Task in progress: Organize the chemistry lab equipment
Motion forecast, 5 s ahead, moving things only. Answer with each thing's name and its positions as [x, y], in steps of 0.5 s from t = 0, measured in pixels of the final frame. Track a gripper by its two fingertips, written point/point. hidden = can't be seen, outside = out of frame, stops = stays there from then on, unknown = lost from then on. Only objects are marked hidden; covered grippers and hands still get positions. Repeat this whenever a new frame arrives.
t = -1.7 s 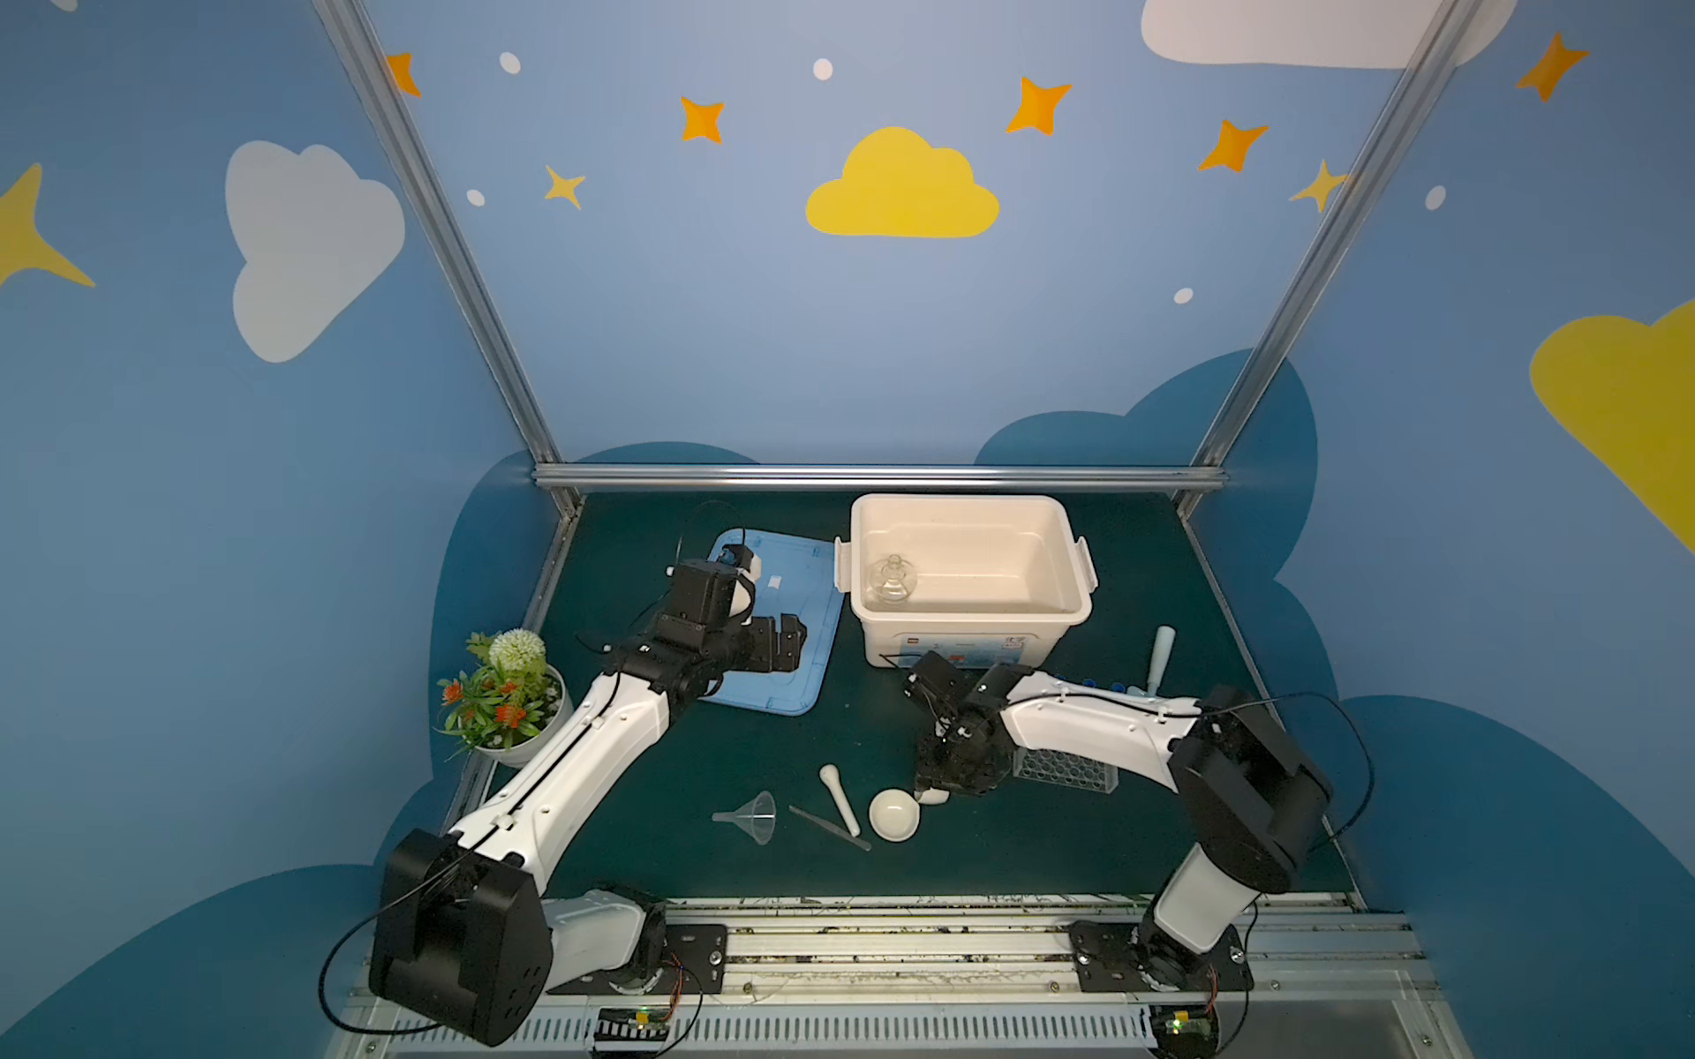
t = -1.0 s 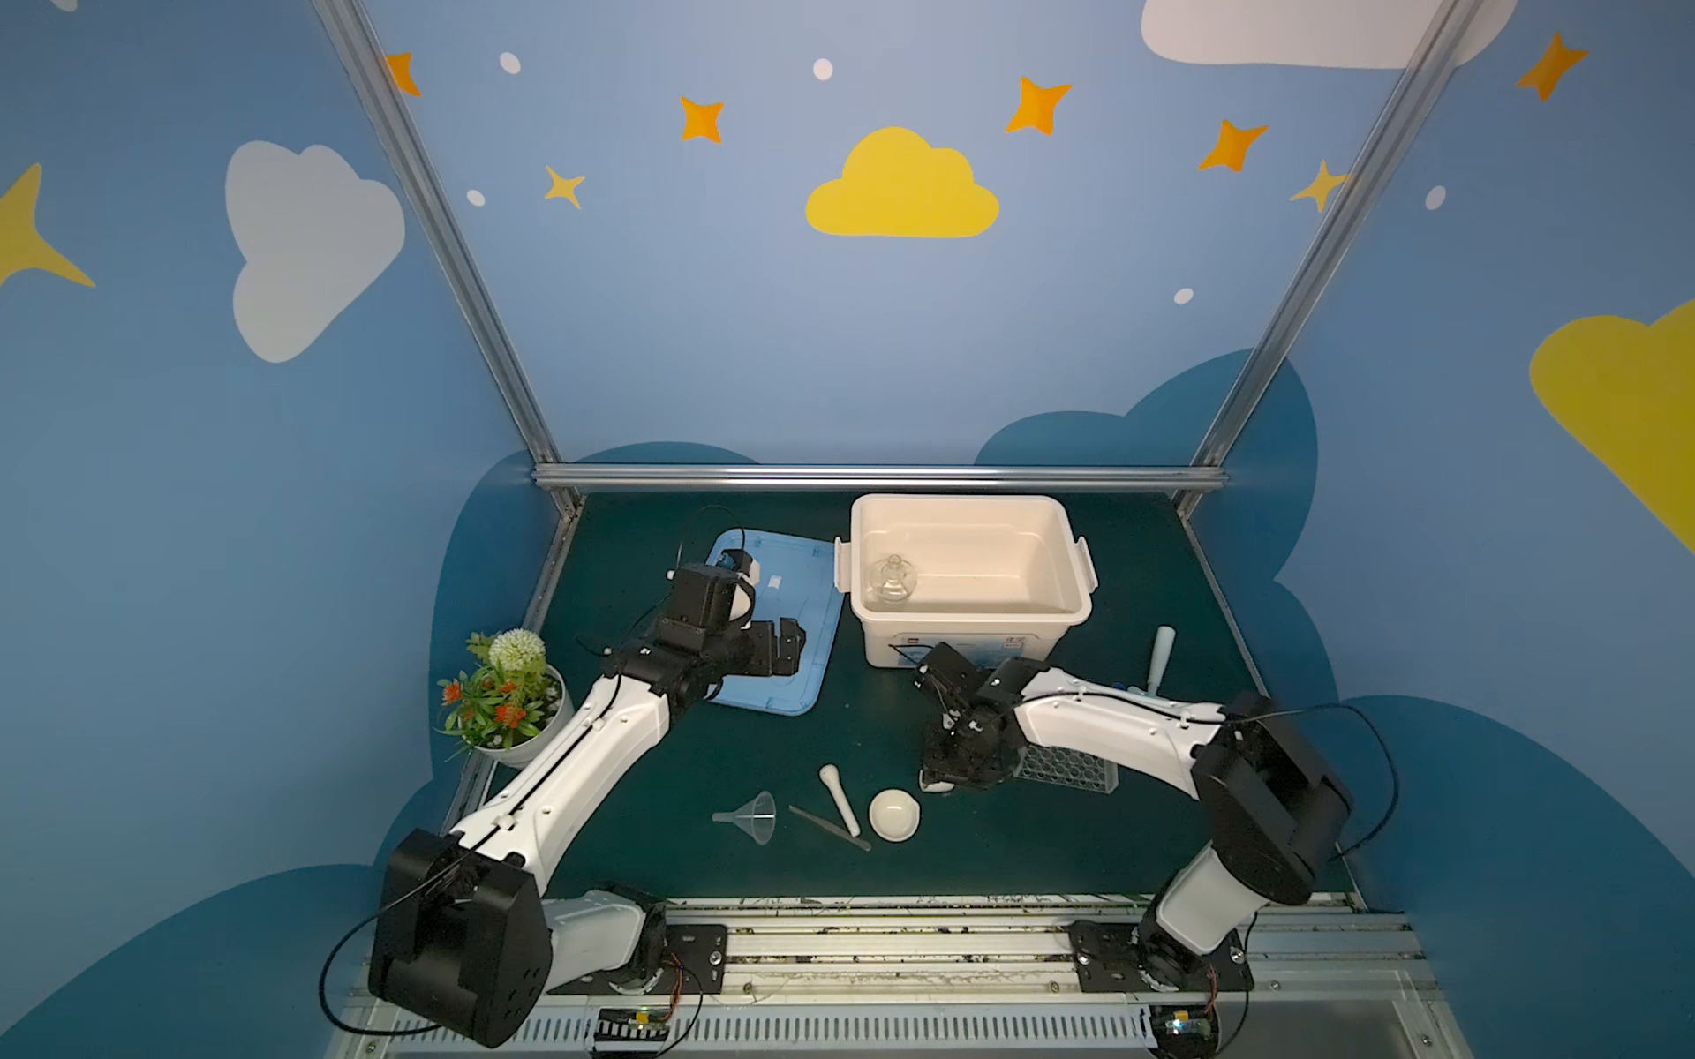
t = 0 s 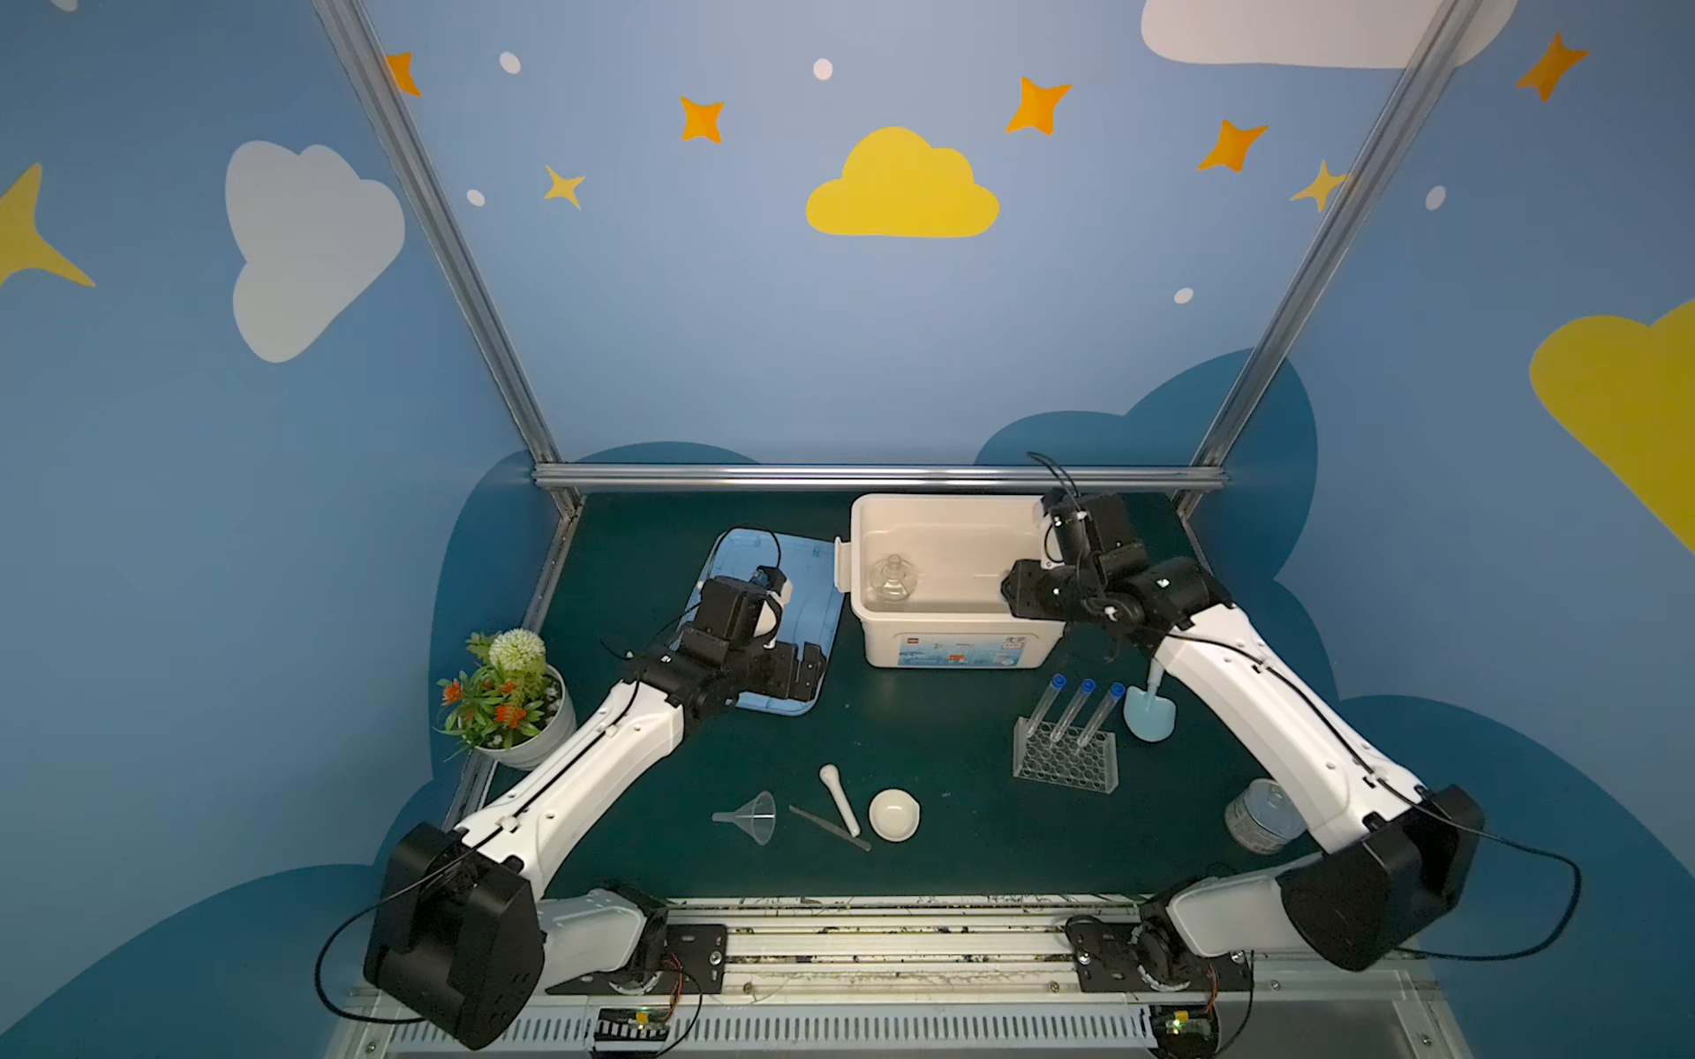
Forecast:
robot's left gripper: [759, 650]/[820, 663] [795, 670]/[853, 700] [822, 706]/[875, 746] [825, 714]/[878, 752] [824, 718]/[877, 756] [821, 724]/[874, 761] [827, 725]/[878, 764] [829, 731]/[880, 773] [824, 729]/[876, 770] [805, 743]/[864, 774] [812, 775]/[850, 785]
robot's right gripper: [1005, 586]/[1029, 587] [1001, 544]/[1023, 544] [966, 560]/[985, 560] [934, 595]/[953, 593] [914, 603]/[931, 600] [903, 611]/[919, 608] [896, 606]/[911, 604] [888, 606]/[913, 604] [887, 588]/[922, 589] [901, 539]/[939, 539] [915, 547]/[954, 548]

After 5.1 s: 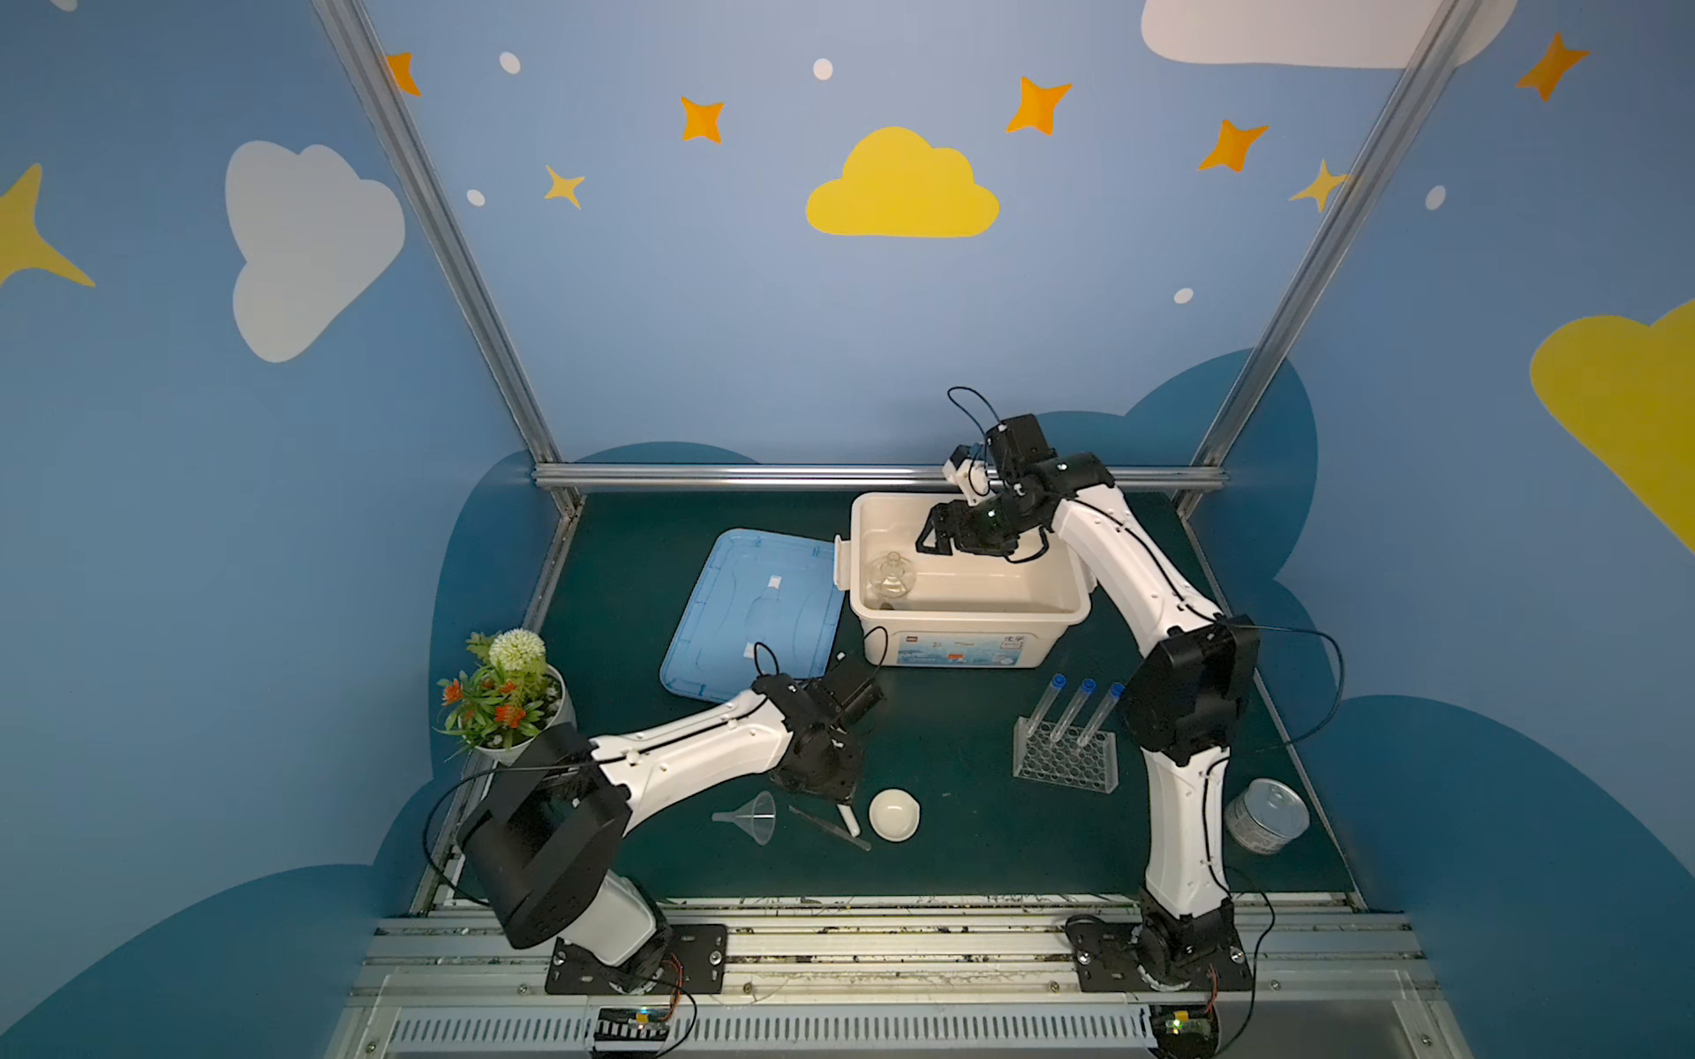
white pestle: [840, 800] [840, 800] [850, 800] [850, 794] [852, 785] [868, 743] [882, 652] [942, 567] [956, 578] hidden hidden
robot's left gripper: [814, 781]/[846, 790] [821, 792]/[849, 798] [831, 788]/[854, 793] [838, 778]/[853, 781] [845, 776]/[855, 777] [863, 728]/[871, 729] [880, 626]/[888, 628] [952, 533]/[958, 535] [962, 573]/[967, 576] [960, 602]/[965, 606] [966, 606]/[971, 610]
robot's right gripper: [919, 545]/[959, 546] [949, 541]/[990, 544] [980, 547]/[1021, 552] [995, 553]/[1036, 559] [1007, 562]/[1049, 570] [1027, 561]/[1069, 570] [1049, 567]/[1093, 578] [1055, 572]/[1098, 585] stops

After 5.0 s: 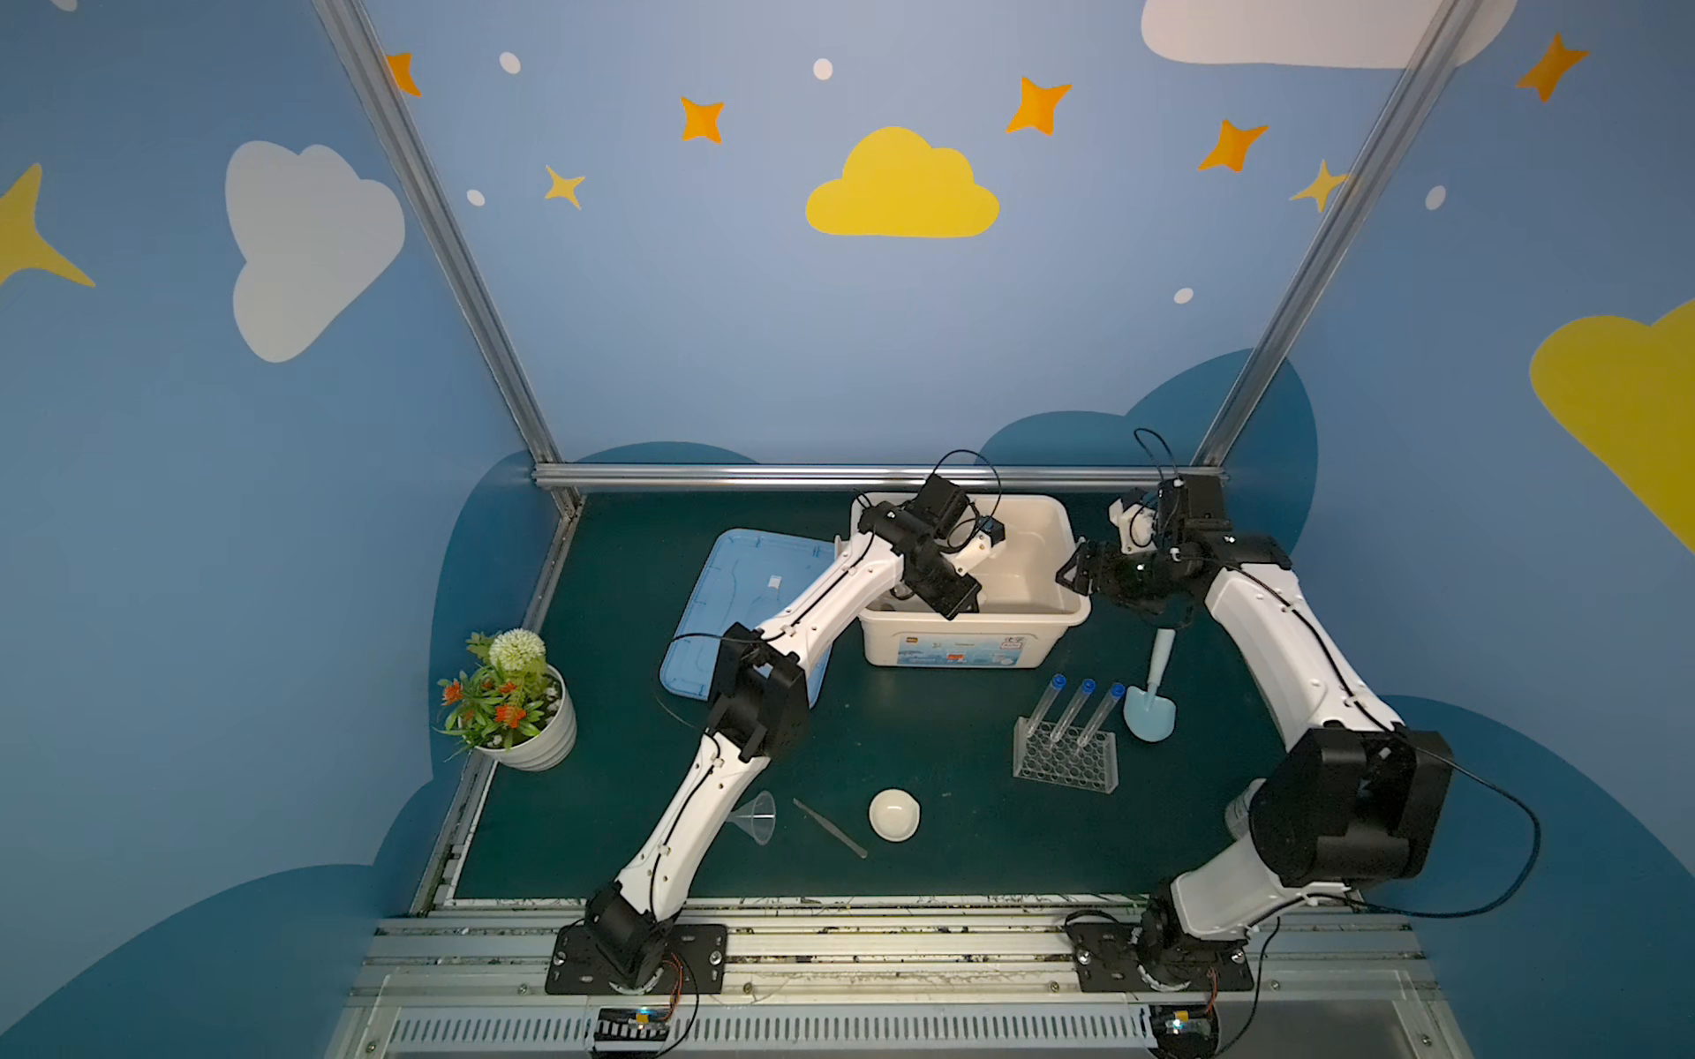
robot's left gripper: [966, 606]/[971, 610] [963, 600]/[968, 603] [960, 593]/[965, 596] [956, 612]/[961, 615] [949, 630]/[954, 634] [941, 627]/[955, 637] [943, 590]/[988, 616] [929, 520]/[985, 550] [743, 587]/[810, 598] [661, 650]/[728, 635] [657, 665]/[723, 648]
robot's right gripper: [1060, 577]/[1104, 591] [1059, 581]/[1102, 596] [1058, 581]/[1100, 596] [1054, 584]/[1092, 598] [1050, 587]/[1087, 602] [1049, 588]/[1086, 602] [1054, 581]/[1093, 595] [1009, 602]/[1059, 594] [919, 744]/[966, 703] [886, 846]/[925, 791] [881, 849]/[919, 796]

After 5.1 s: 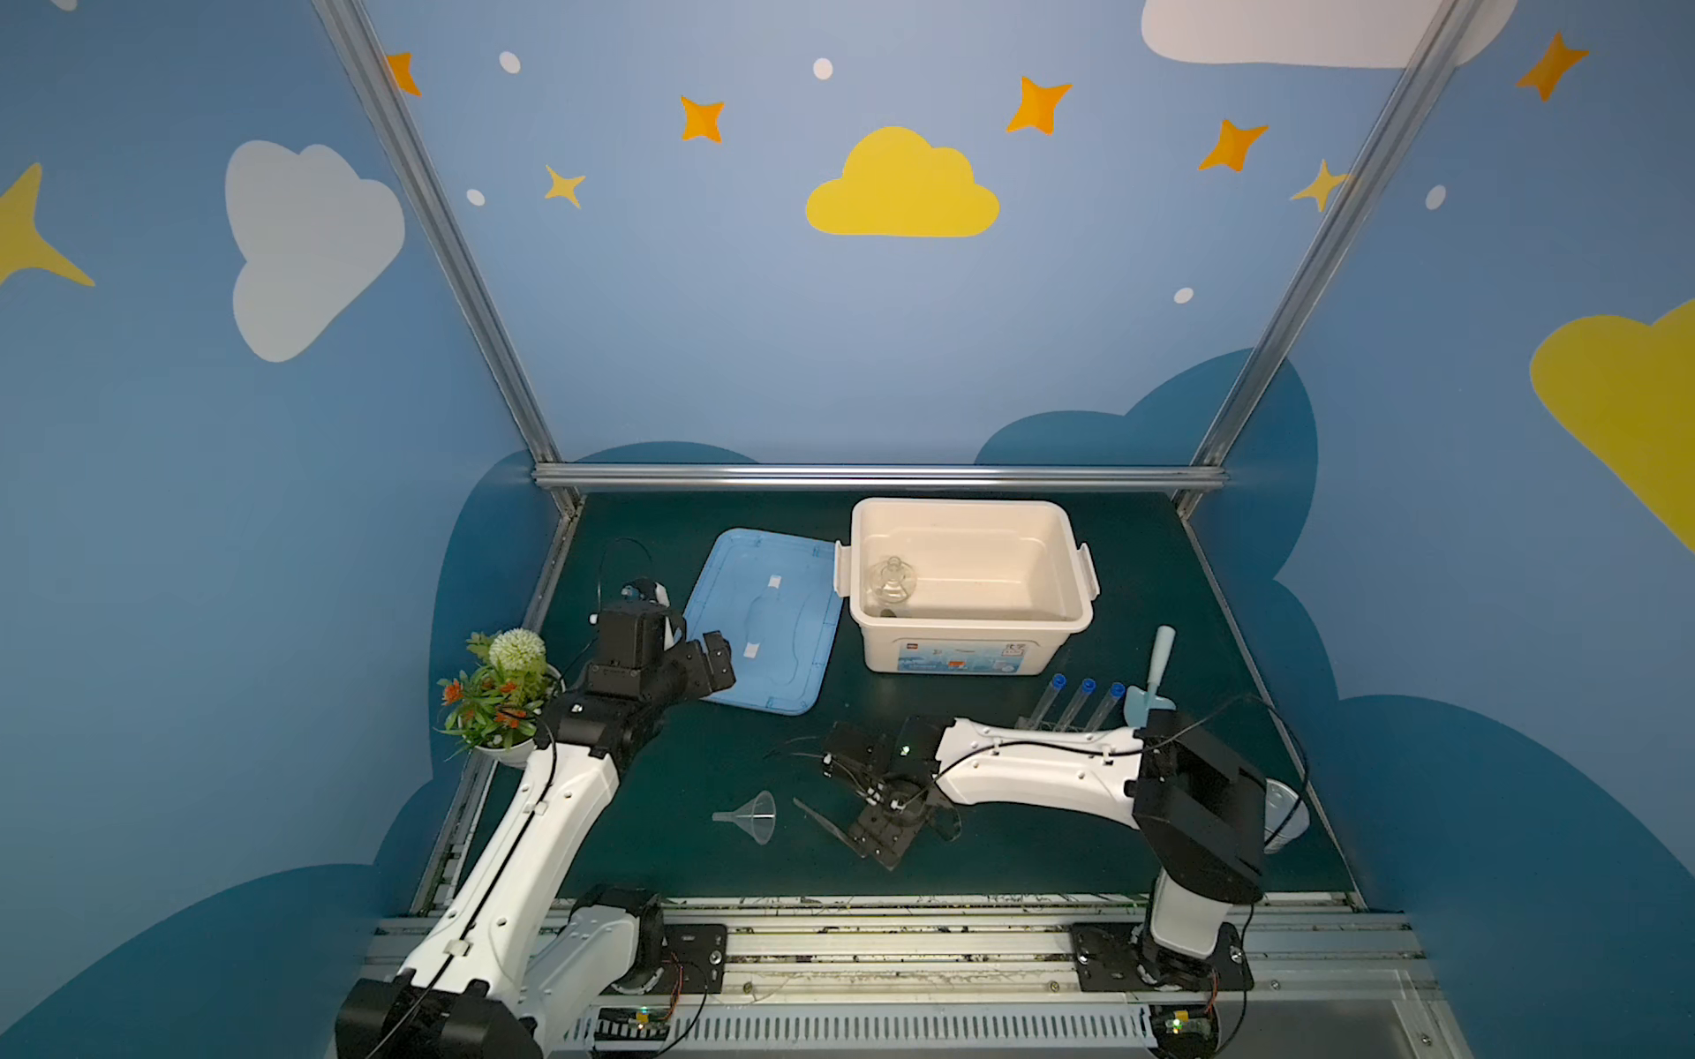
white mortar bowl: hidden [895, 815] hidden hidden hidden [895, 770] stops
robot's right gripper: [880, 844]/[917, 793] [879, 837]/[910, 793] [885, 834]/[910, 796] [887, 819]/[911, 786] [889, 772]/[911, 746] [901, 748]/[922, 725] [904, 730]/[929, 704] [892, 785]/[934, 749] [877, 794]/[924, 764] stops

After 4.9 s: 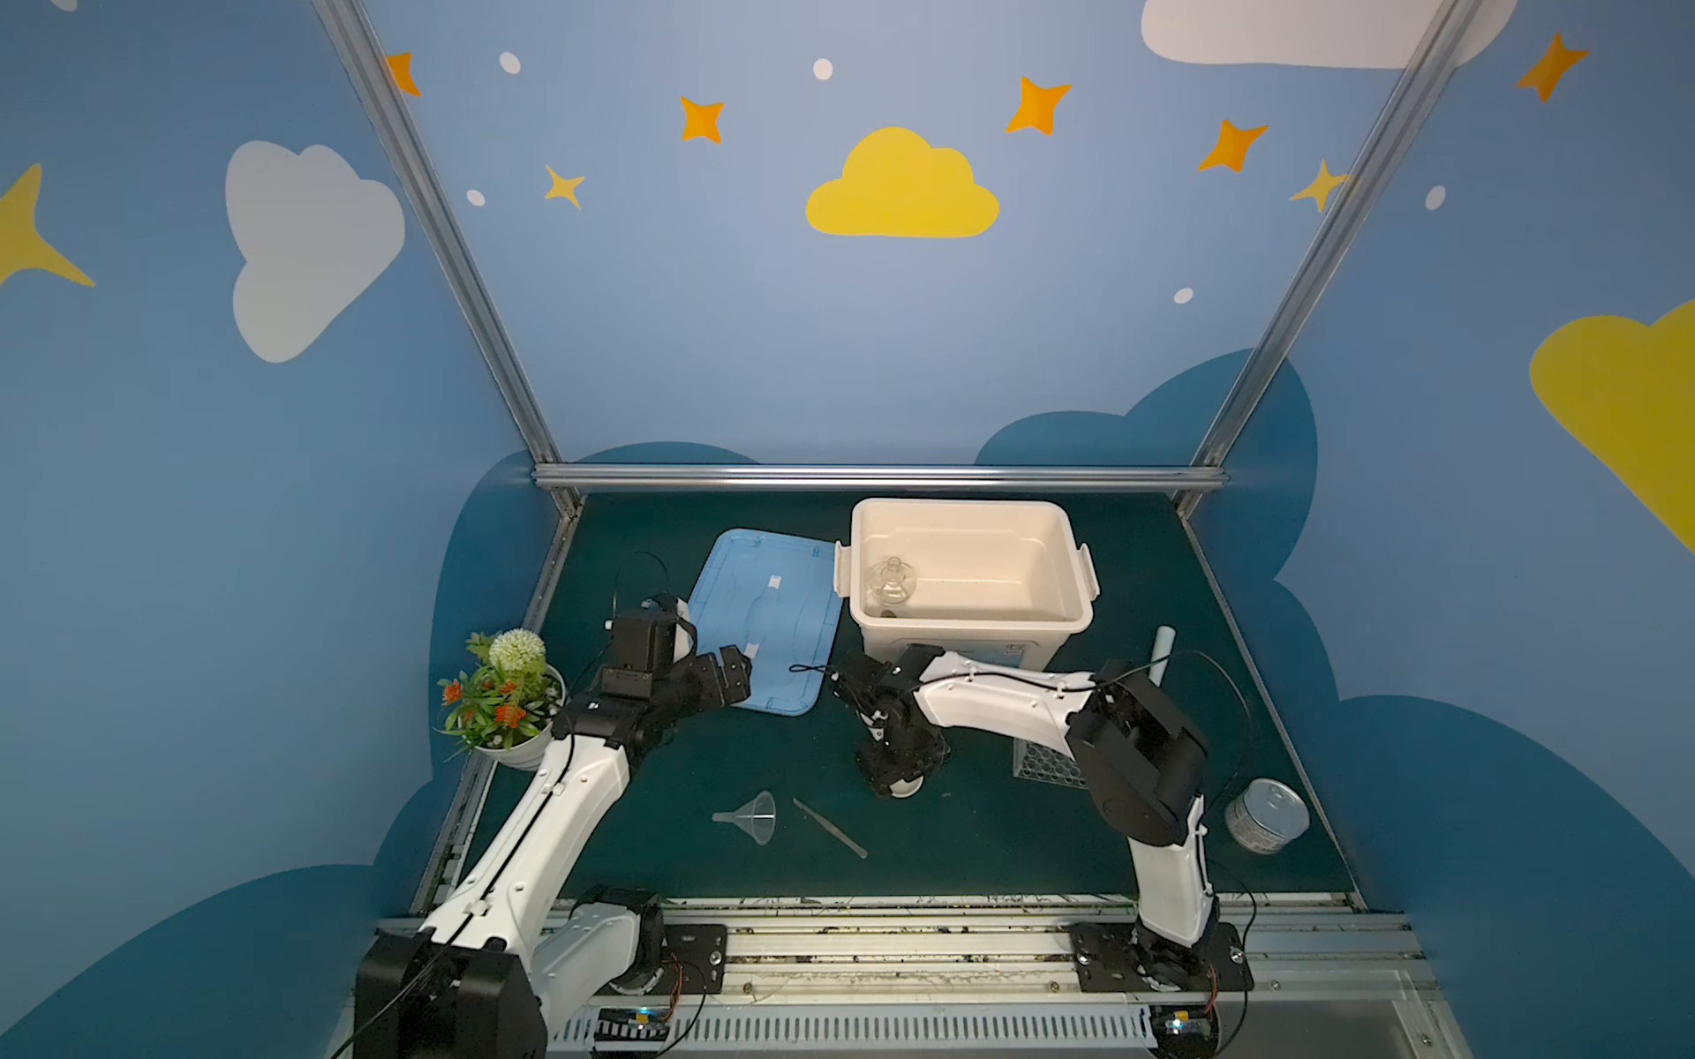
white mortar bowl: [900, 773] [903, 773] [903, 740] [917, 677] [960, 592] [975, 556] [969, 559] [969, 564] [975, 577] stops
robot's right gripper: [881, 794]/[919, 772] [883, 792]/[919, 771] [884, 781]/[920, 760] [894, 687]/[932, 667] [941, 594]/[980, 580] [951, 569]/[986, 561] [945, 573]/[978, 568] [945, 576]/[979, 572] [950, 592]/[983, 585] stops

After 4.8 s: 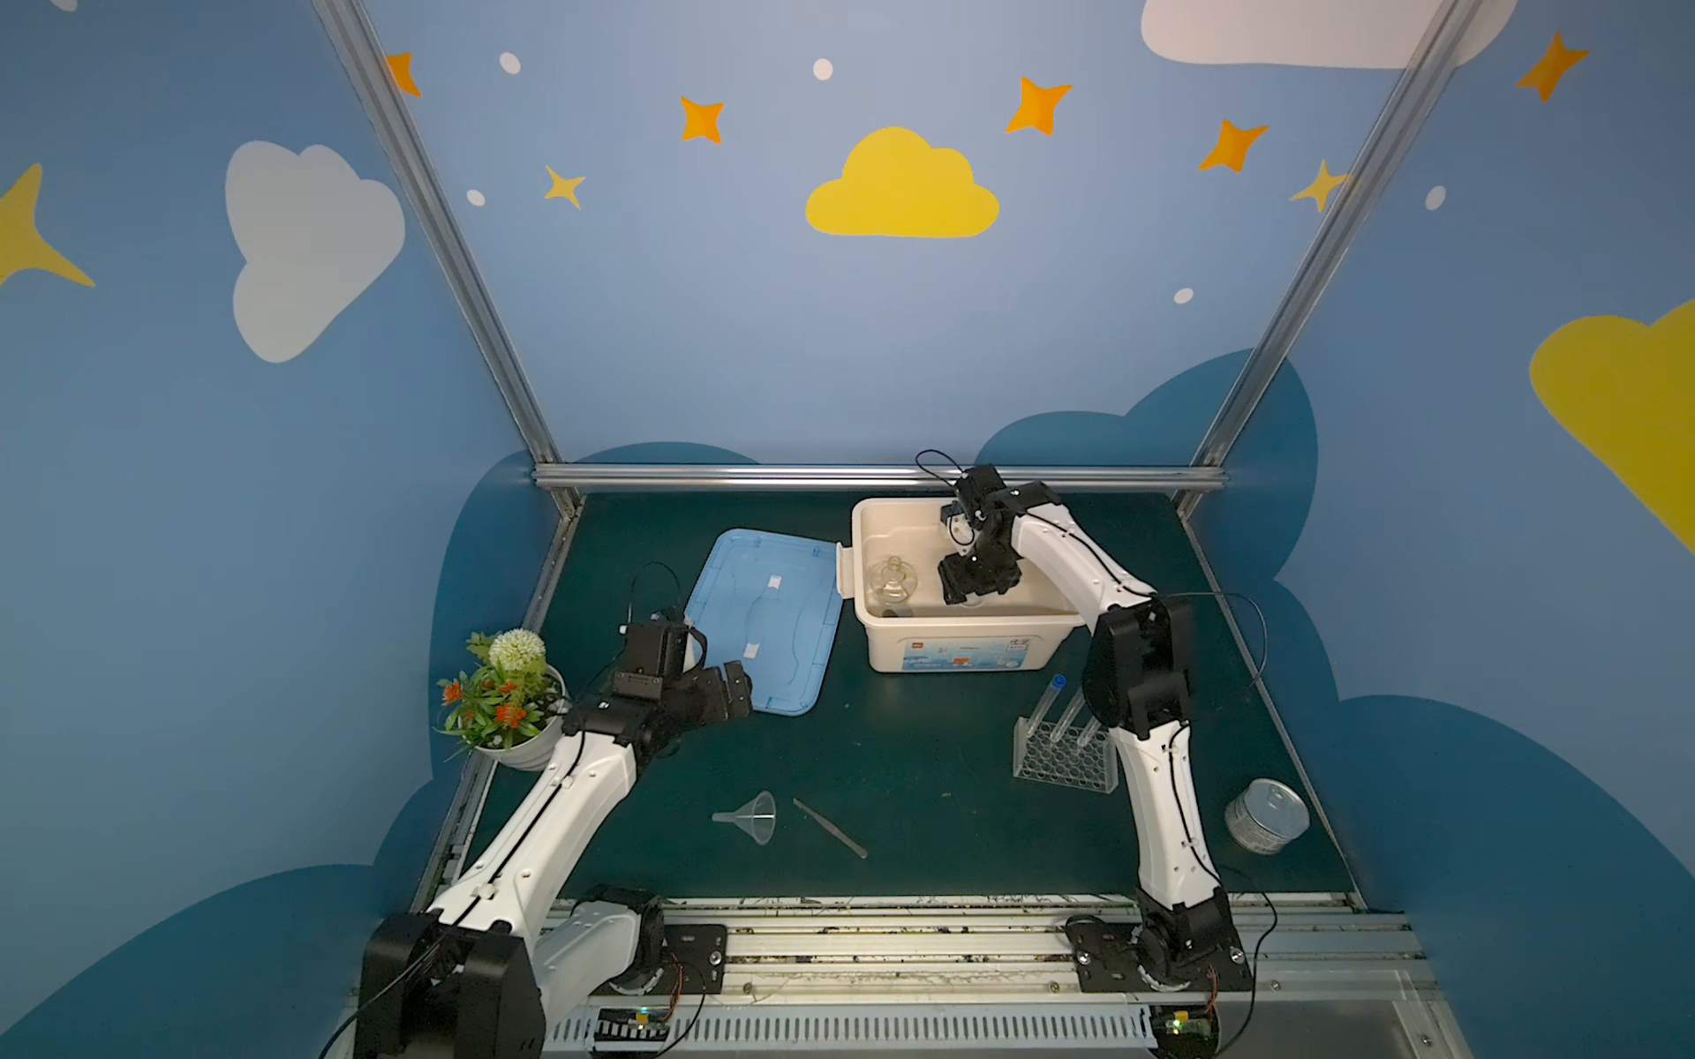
robot's left gripper: [684, 700]/[746, 684] [685, 700]/[747, 685] [685, 699]/[747, 683] [685, 698]/[748, 683] [686, 699]/[748, 684] [684, 704]/[747, 689] [676, 712]/[739, 692] [657, 724]/[720, 698] [647, 733]/[709, 702] stops
robot's right gripper: [948, 599]/[980, 589] [947, 612]/[978, 601] [947, 614]/[979, 604] [947, 616]/[980, 606] [943, 616]/[981, 606] [944, 589]/[988, 580] [954, 565]/[1001, 550] [886, 702]/[920, 663] [839, 814]/[864, 774] [834, 836]/[854, 799] [828, 833]/[842, 805]

